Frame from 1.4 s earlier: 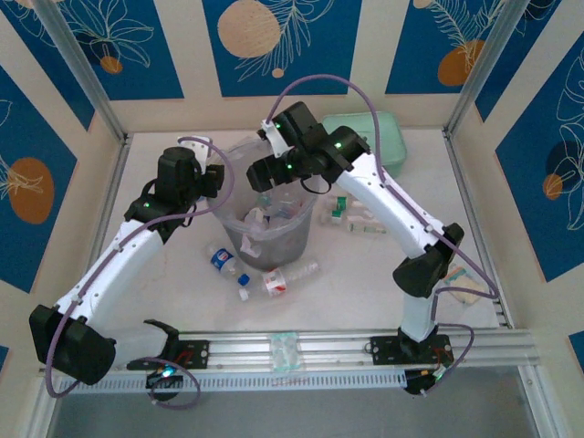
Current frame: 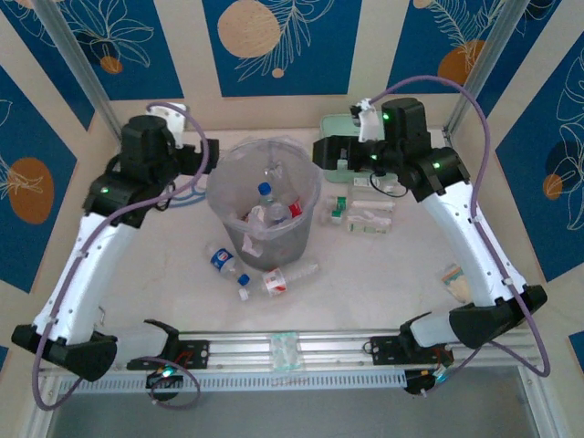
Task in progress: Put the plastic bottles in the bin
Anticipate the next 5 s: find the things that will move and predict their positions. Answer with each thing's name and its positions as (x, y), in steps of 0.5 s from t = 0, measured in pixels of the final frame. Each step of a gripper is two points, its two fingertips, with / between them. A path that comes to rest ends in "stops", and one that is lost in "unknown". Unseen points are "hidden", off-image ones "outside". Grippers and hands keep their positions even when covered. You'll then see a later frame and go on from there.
blue-label Pepsi bottle: (226, 263) (226, 263) (226, 263) (226, 263) (204, 240) (189, 189) (224, 170) (241, 189) (245, 200) (250, 201) (251, 200)
robot's left gripper: (167, 137)/(209, 142) (163, 239)/(195, 227) (206, 279)/(221, 262) (215, 269)/(227, 254) (206, 253)/(216, 243) (156, 172)/(164, 170) (228, 158)/(235, 159) (239, 185)/(245, 187) (239, 201)/(256, 207) (246, 190)/(262, 196) (254, 202)/(261, 204)
robot's right gripper: (314, 151)/(343, 150) (339, 167)/(354, 180) (316, 184)/(329, 194) (307, 193)/(324, 204) (306, 194)/(324, 204) (316, 186)/(335, 197) (315, 188)/(334, 199) (313, 190)/(332, 200) (313, 189)/(333, 200) (324, 186)/(343, 197) (349, 194)/(369, 208)

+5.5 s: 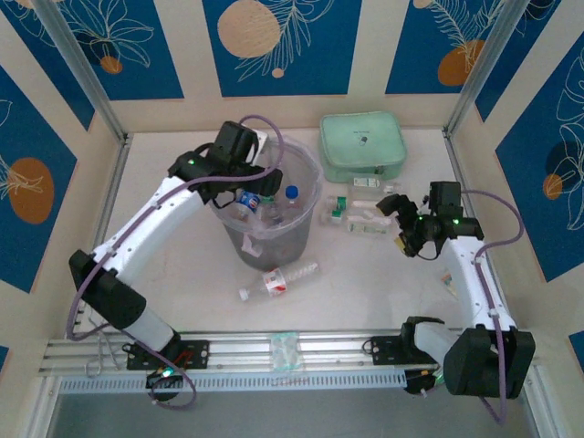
white-capped bottle with red and white label: (282, 279) (282, 279) (282, 279) (299, 271) (328, 258) (381, 195) (318, 149) (289, 170) (260, 191) (256, 196) (258, 196)
robot's left gripper: (242, 168)/(274, 179) (207, 154)/(243, 165) (206, 176)/(238, 183) (212, 182)/(242, 186) (206, 168)/(235, 173) (203, 168)/(226, 173) (210, 174)/(226, 177) (214, 175)/(226, 178) stops
robot's right gripper: (381, 211)/(397, 239) (348, 240)/(361, 263) (307, 260)/(323, 284) (301, 258)/(313, 275) (348, 243)/(357, 256) (405, 185)/(416, 196) (341, 133)/(352, 136) (274, 166)/(286, 165) (259, 179)/(272, 179) (257, 180)/(279, 177) (246, 175)/(258, 172)

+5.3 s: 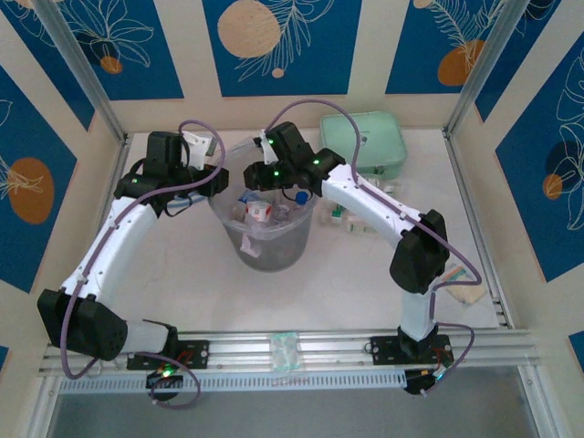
blue-label Pepsi bottle: (245, 203) (245, 203) (245, 203) (245, 203) (246, 203) (249, 205) (252, 207) (256, 206) (259, 204) stops
white-capped bottle with red and white label: (259, 196) (259, 196) (259, 196) (259, 196) (259, 198) (260, 202) (261, 205) (264, 204) (268, 202) stops
clear bottle with green neck band: (359, 222) (359, 222) (359, 222) (359, 222) (360, 223) (363, 227) (365, 230) (367, 203) (369, 167) (316, 160) (269, 173)
clear bottle with blue cap: (295, 214) (295, 214) (295, 214) (295, 214) (295, 216) (294, 222) (294, 229) (296, 229) (299, 227) stops
robot's left gripper: (218, 174)/(228, 176) (219, 174)/(229, 176) (219, 174)/(229, 177) (219, 175)/(230, 177) (218, 174)/(231, 177) (221, 174)/(226, 175) (224, 175)/(227, 175) (235, 169)/(239, 169) stops
robot's right gripper: (248, 181)/(257, 180) (256, 165)/(271, 163) (338, 161)/(364, 174) (373, 216)/(391, 245) (369, 211)/(380, 241) (375, 213)/(381, 241) (382, 220)/(384, 234) (403, 212)/(407, 226) (409, 153)/(418, 163) (313, 133)/(322, 137) (274, 159)/(283, 163)

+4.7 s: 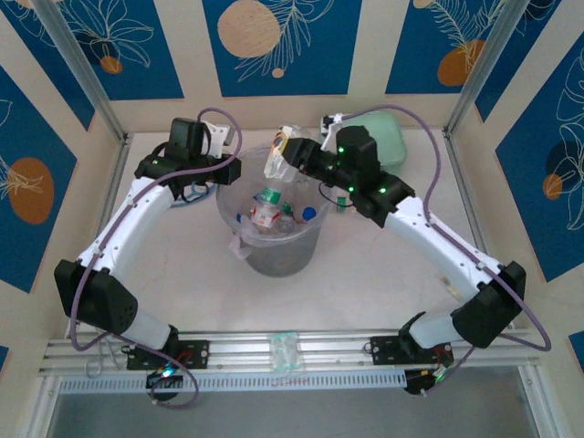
white-capped bottle with red and white label: (270, 201) (272, 202) (272, 202) (272, 202) (276, 203) (276, 202) (280, 204) (283, 206) (281, 204) stops
clear bottle with green neck band: (280, 164) (261, 179) (253, 188) (253, 188) (258, 196) (250, 198) stops
robot's right gripper: (286, 145)/(295, 150) (267, 164)/(276, 168) (277, 155)/(295, 158) (261, 139)/(268, 139) (268, 156)/(270, 156) (249, 160)/(254, 160) (259, 160)/(264, 160) (263, 161)/(277, 161) (262, 176)/(272, 176) (260, 175)/(270, 175) (320, 150)/(338, 157)

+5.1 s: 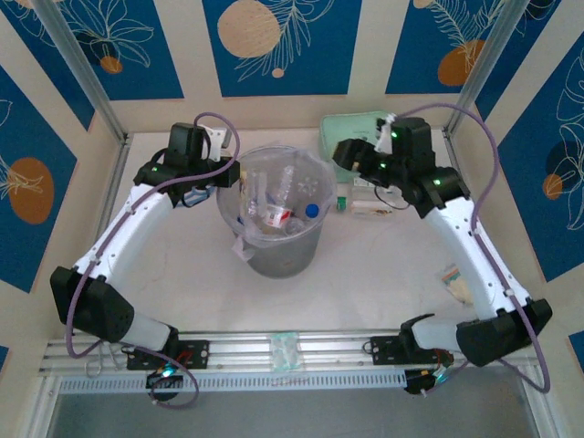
translucent bin with liner: (276, 210) (272, 206) (270, 202) (269, 201) stops
white-capped bottle with red and white label: (281, 200) (275, 194) (272, 190) stops
clear bottle with green neck band: (253, 199) (247, 197) (244, 193) (244, 193) (243, 192) stops
clear bottle with green neck band: (362, 206) (362, 206) (362, 206) (362, 206) (364, 212) (379, 205) (360, 164) (287, 171) (268, 189) stops
clear bottle with blue cap: (301, 225) (300, 217) (297, 212) stops
robot's left gripper: (234, 168)/(237, 169) (225, 169)/(229, 169) (221, 168)/(224, 167) stops
robot's right gripper: (337, 152)/(357, 162) (386, 186)/(397, 215) (377, 191)/(385, 221) (380, 195)/(387, 224) (387, 204)/(393, 223) (404, 194)/(412, 213) (388, 145)/(402, 160) (305, 147)/(324, 153) (271, 164)/(289, 166) (250, 169)/(267, 161) (258, 163)/(281, 152)

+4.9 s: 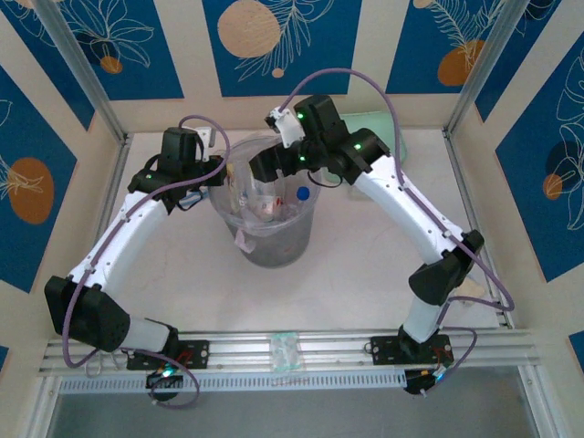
translucent bin with liner: (266, 200) (262, 197) (261, 197) (263, 198) (263, 198) (247, 193) (236, 190) (238, 189) (246, 188) (260, 187) (274, 191)
white-capped bottle with red and white label: (269, 190) (266, 187) (266, 187) (267, 188) (267, 188) (250, 183) (239, 179) (242, 177) (250, 177) (264, 176) (279, 181)
clear bottle with green neck band: (239, 191) (237, 186) (237, 186) (238, 186) (238, 186) (222, 184) (210, 181) (213, 178) (222, 176) (235, 174) (249, 179)
clear bottle with green neck band: (266, 190) (262, 185) (261, 185) (264, 186) (264, 186) (247, 182) (235, 179) (238, 177) (245, 176) (258, 175) (271, 181)
short clear bottle with white label: (374, 188) (374, 188) (374, 188) (374, 188) (374, 188) (374, 188) (371, 189) (370, 192) (370, 194) (376, 195) (390, 177)
clear bottle with blue cap: (295, 210) (291, 204) (291, 204) (293, 207) (293, 207) (276, 201) (265, 196) (268, 195) (276, 196) (288, 197) (301, 205)
robot's left gripper: (218, 165)/(221, 165) (215, 166)/(219, 165) (213, 165)/(217, 165) (216, 164)/(219, 164) (216, 164)/(220, 164) (193, 163)/(197, 162) (184, 162)/(188, 162) (189, 160)/(193, 160) (203, 156)/(206, 156) (217, 152)/(221, 152) (234, 155)/(237, 155)
robot's right gripper: (255, 167)/(278, 155) (250, 161)/(263, 157) (247, 163)/(265, 159) (271, 156)/(296, 155) (363, 149)/(388, 168) (398, 184)/(404, 207) (395, 189)/(398, 212) (390, 181)/(393, 206) (386, 177)/(389, 200) (392, 191)/(393, 201) (413, 163)/(418, 173)

